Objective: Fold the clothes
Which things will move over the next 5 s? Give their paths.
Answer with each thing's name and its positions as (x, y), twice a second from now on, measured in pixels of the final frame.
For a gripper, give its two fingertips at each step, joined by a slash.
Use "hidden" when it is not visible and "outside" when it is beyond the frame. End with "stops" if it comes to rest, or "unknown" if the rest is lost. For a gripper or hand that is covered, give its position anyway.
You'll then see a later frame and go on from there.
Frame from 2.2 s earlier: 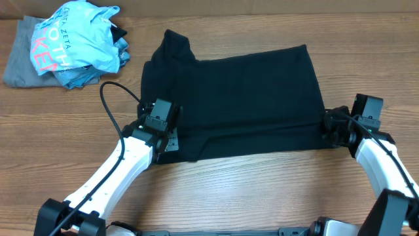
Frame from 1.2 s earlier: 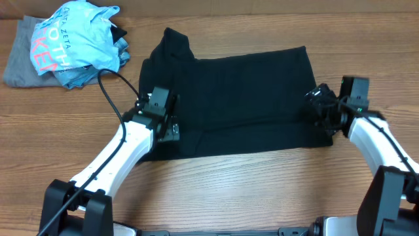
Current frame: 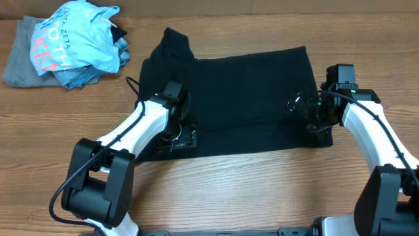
robot's left gripper: (169, 150)/(193, 146) (182, 145)/(183, 145) (183, 129)/(186, 129) (162, 111)/(191, 109) (160, 114)/(192, 111) (172, 136)/(198, 130) (180, 125)/(197, 121) (189, 104)/(194, 103) (175, 100)/(203, 97) (167, 102)/(198, 100) (157, 123)/(187, 123)
robot's right gripper: (286, 106)/(308, 126) (287, 115)/(307, 133) (287, 124)/(303, 143) stops

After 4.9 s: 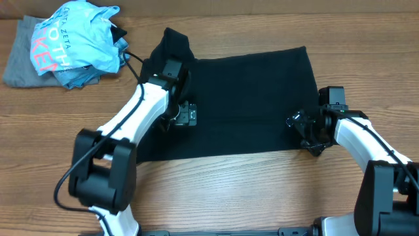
black T-shirt: (229, 104) (229, 104) (229, 104) (229, 104) (230, 106) (230, 106) (228, 107) (220, 111) (218, 113) stops
robot's left gripper: (159, 125)/(189, 124) (151, 115)/(181, 117) (143, 98)/(172, 100) (137, 76)/(168, 77) (134, 107)/(166, 106) (144, 147)/(174, 144) (138, 157)/(169, 152) (131, 170)/(160, 159) (122, 170)/(153, 160) (120, 164)/(151, 153) (120, 164)/(152, 153)
robot's right gripper: (288, 124)/(305, 145) (288, 125)/(306, 145) (288, 125)/(306, 145) (287, 124)/(306, 146) (292, 125)/(315, 146) (304, 129)/(310, 134) (301, 143)/(305, 147) (309, 156)/(309, 156) (321, 145)/(322, 147) (318, 99)/(333, 113) (309, 116)/(321, 125)

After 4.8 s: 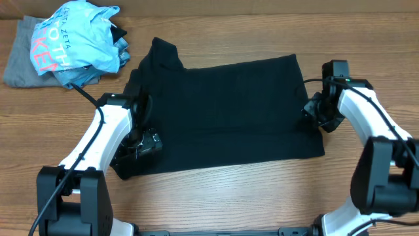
black T-shirt: (216, 114) (216, 114) (216, 114) (216, 114) (216, 114) (216, 114) (215, 113) (215, 113) (216, 114) (218, 118) (220, 122)
robot's left gripper: (120, 164)/(152, 153) (120, 164)/(152, 153) (120, 164)/(152, 153) (120, 164)/(151, 153) (120, 164)/(151, 153) (121, 160)/(152, 149) (107, 150)/(139, 138) (140, 138)/(155, 134) (152, 160)/(160, 157) (150, 178)/(157, 176) (135, 170)/(162, 158)
robot's right gripper: (309, 115)/(322, 125) (309, 114)/(321, 124) (308, 115)/(320, 124) (307, 116)/(321, 126) (312, 124)/(315, 125) (314, 119)/(317, 121) (310, 110)/(332, 125) (306, 131)/(310, 134) (303, 144)/(304, 144) (304, 150)/(304, 150) (314, 136)/(329, 153)

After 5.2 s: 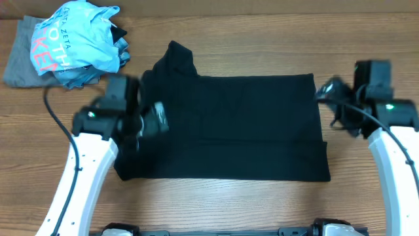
robot's left gripper: (133, 135)/(165, 123) (151, 64)/(179, 51) (164, 61)/(188, 48) (170, 69)/(186, 59) (176, 64)/(179, 63) stops
robot's right gripper: (321, 93)/(345, 119) (321, 72)/(345, 98) (307, 96)/(331, 118) (307, 95)/(331, 117) (309, 82)/(331, 104) (305, 65)/(325, 84) (300, 71)/(319, 81) (307, 78)/(315, 81) (307, 76)/(318, 81) (303, 71)/(320, 80) (304, 76)/(313, 80)

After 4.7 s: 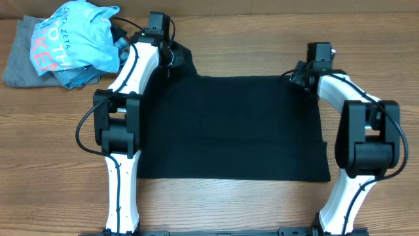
black T-shirt: (221, 124) (221, 124) (222, 124) (223, 131) (222, 137) (219, 148) stops
robot's left gripper: (177, 66)/(177, 65) (177, 64)/(177, 64) (171, 61)/(171, 61) (160, 79)/(161, 79) (145, 102)/(145, 102) (135, 130)/(135, 130) (137, 151)/(138, 151) (125, 154)/(152, 149) (142, 133)/(144, 132) (163, 135)/(163, 135) (153, 151)/(153, 151)
robot's right gripper: (299, 74)/(316, 81) (308, 78)/(310, 79) (315, 83)/(315, 83) (318, 89)/(318, 89) (321, 102)/(321, 102) (318, 122)/(318, 122) (318, 137)/(318, 137) (314, 152)/(331, 161) (304, 140)/(321, 150) (301, 145)/(303, 146) (298, 149)/(298, 149)

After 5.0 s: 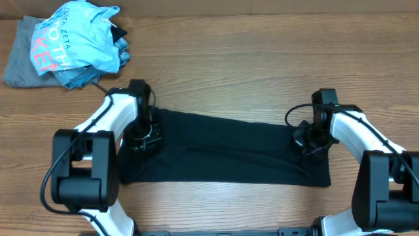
black T-shirt: (217, 149) (203, 153) (189, 157) (186, 158) (186, 158) (186, 158) (197, 156) (209, 155) (208, 155) (200, 157) (191, 159)
robot's left gripper: (153, 151)/(153, 151) (137, 158)/(137, 158) (108, 169)/(108, 169) (95, 135)/(118, 118) (124, 125)/(153, 113) (127, 127)/(156, 115) stops
robot's right gripper: (298, 149)/(298, 149) (297, 148)/(297, 148) (303, 131)/(305, 133) (289, 117)/(317, 132) (284, 139)/(311, 153) (270, 151)/(295, 165) (274, 158)/(275, 158) (312, 142)/(313, 142) (286, 140)/(287, 140) (246, 148)/(247, 148) (222, 154)/(225, 154)

